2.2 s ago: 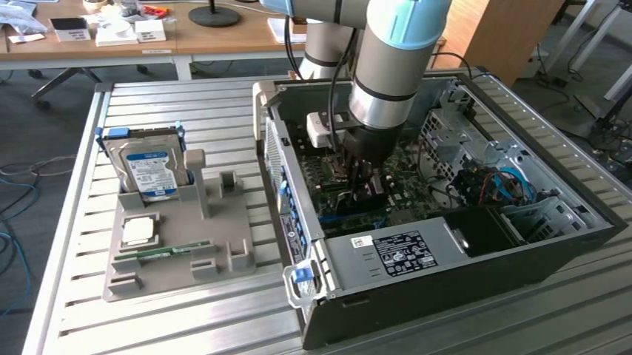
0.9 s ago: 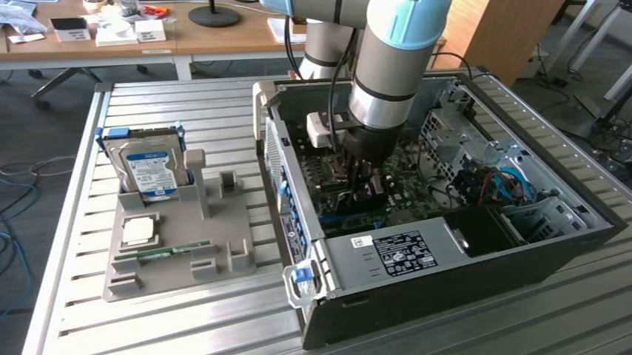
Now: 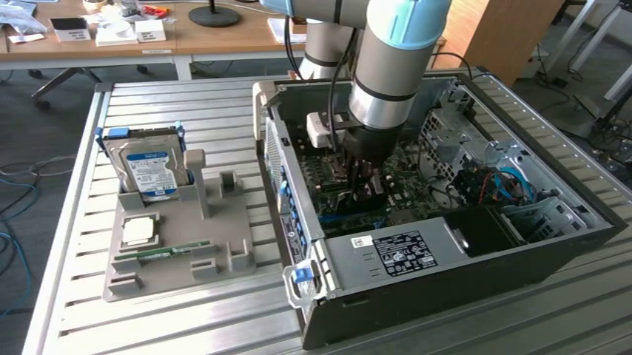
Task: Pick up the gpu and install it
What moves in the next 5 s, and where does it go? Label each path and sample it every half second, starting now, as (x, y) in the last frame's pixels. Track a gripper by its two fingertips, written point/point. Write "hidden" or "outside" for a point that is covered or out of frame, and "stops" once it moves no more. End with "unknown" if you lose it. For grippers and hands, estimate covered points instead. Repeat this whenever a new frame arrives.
gripper: (352, 192)/(355, 200) (352, 192)/(355, 200) (352, 192)/(355, 200) (352, 192)/(355, 201) (351, 188)/(357, 205) (350, 184)/(359, 207) (350, 184)/(359, 207) (350, 184)/(359, 207) (350, 181)/(360, 204) (351, 177)/(361, 200) (353, 172)/(362, 195)

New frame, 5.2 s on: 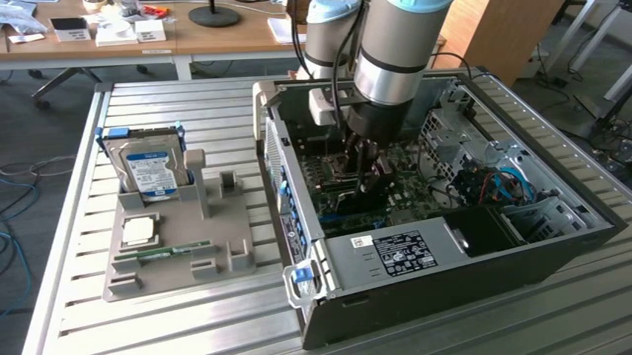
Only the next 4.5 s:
gripper: (353, 170)/(363, 193) (354, 167)/(363, 190) (354, 164)/(364, 187) (355, 161)/(365, 184) (356, 157)/(366, 181) (356, 155)/(367, 178) (356, 155)/(367, 178) (356, 155)/(367, 178) (356, 155)/(366, 178) (358, 160)/(364, 174)

